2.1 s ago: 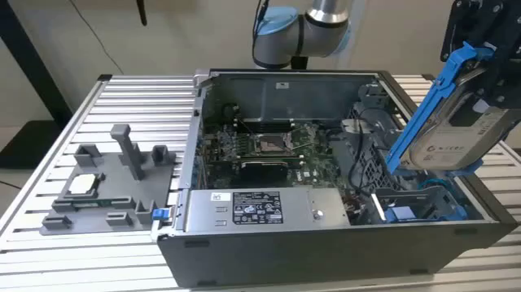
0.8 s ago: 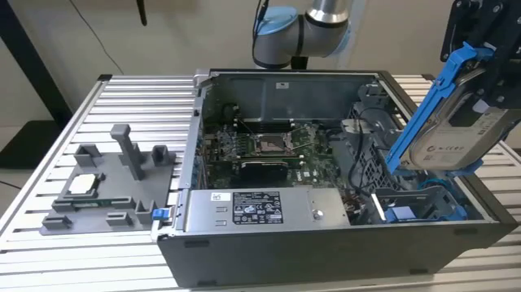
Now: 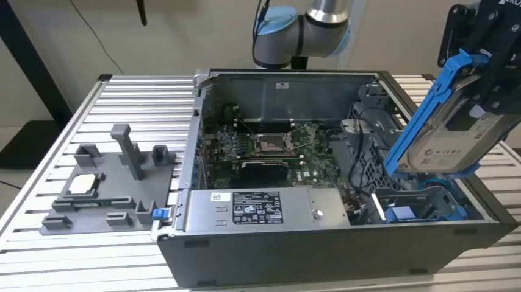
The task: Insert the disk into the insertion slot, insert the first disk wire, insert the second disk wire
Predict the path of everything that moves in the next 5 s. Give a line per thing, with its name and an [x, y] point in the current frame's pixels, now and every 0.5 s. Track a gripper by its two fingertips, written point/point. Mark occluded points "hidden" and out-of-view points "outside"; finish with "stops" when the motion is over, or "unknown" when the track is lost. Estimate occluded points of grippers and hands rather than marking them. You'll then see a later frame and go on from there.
hard disk in blue caddy: [461, 120] [460, 121] [460, 122] [459, 123] [459, 124] [458, 125] [457, 126] [457, 126] [457, 128] stops
gripper: [448, 122]/[448, 122] [447, 123]/[447, 123] [446, 124]/[446, 124] [445, 125]/[445, 125] [444, 126]/[444, 126] [444, 127]/[444, 127] [443, 128]/[443, 128] [443, 129]/[443, 129] [442, 129]/[442, 129] [441, 132]/[441, 132] [440, 133]/[440, 133]

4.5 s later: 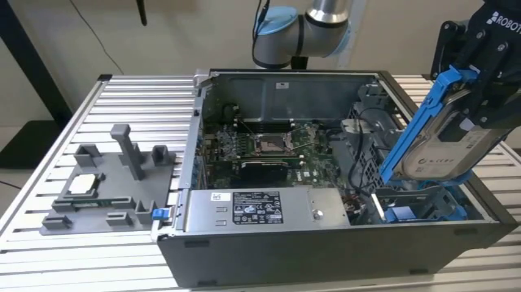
hard disk in blue caddy: [456, 130] [455, 131] [455, 132] [454, 134] [454, 135] [454, 136] [453, 137] [453, 137] [452, 138] [451, 141] [449, 144]
gripper: [441, 132]/[441, 132] [440, 133]/[440, 133] [440, 135]/[440, 135] [440, 137]/[440, 137] [441, 139]/[441, 139] [440, 140]/[440, 140] [440, 141]/[440, 141] [440, 141]/[440, 141] [439, 142]/[439, 142] [437, 145]/[437, 145] [436, 148]/[436, 148]

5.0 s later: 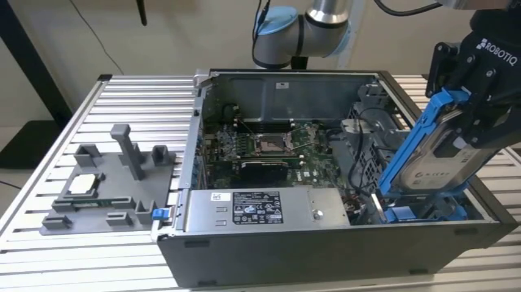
hard disk in blue caddy: [449, 144] [448, 146] [448, 148] [448, 148] [448, 148] [447, 149] [447, 150] [446, 152] [444, 153] stops
gripper: [436, 148]/[436, 148] [435, 151]/[435, 151] [435, 153]/[435, 153] [435, 153]/[435, 153] [435, 153]/[435, 153] [435, 153]/[435, 153] [433, 155]/[433, 155] [432, 158]/[432, 158] stops

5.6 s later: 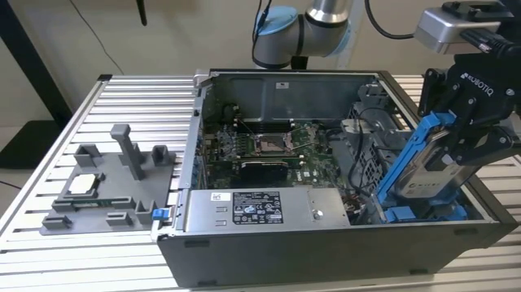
hard disk in blue caddy: [440, 157] [440, 160] [438, 163] [436, 166] [432, 173] [420, 192] [414, 202] [411, 208] stops
gripper: [427, 162]/[427, 162] [428, 165]/[428, 165] [425, 169]/[425, 169] [422, 174]/[422, 174] [421, 174]/[421, 174] [410, 145]/[446, 195] [412, 142]/[448, 192] [414, 136]/[451, 185] [413, 132]/[449, 180] [410, 129]/[443, 175] [408, 127]/[441, 172]

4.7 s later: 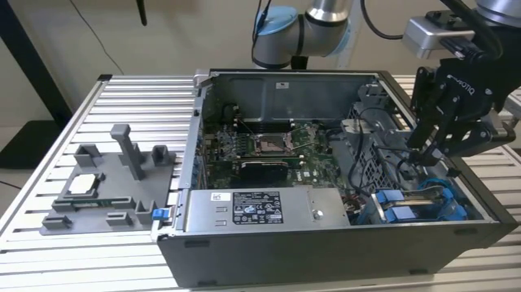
gripper: [408, 128]/[442, 174] [409, 128]/[442, 173] [409, 129]/[442, 174] [409, 130]/[441, 175] [407, 130]/[439, 175] [407, 128]/[440, 173] [406, 130]/[438, 175] [405, 130]/[437, 176] [415, 158]/[415, 158] stops

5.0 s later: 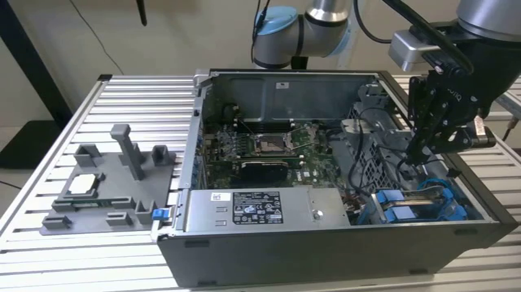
black disk cable: [393, 150] [394, 151] [395, 151] [397, 153] [399, 154] [400, 154] [401, 155] stops
gripper: [415, 157]/[415, 157] [416, 158]/[416, 158] [421, 162]/[421, 162] [424, 166]/[424, 166] [427, 169]/[427, 169] [428, 172]/[428, 172] [429, 174]/[429, 174] [430, 176]/[430, 176] [431, 178]/[431, 178] [432, 180]/[432, 180] [434, 182]/[434, 182]

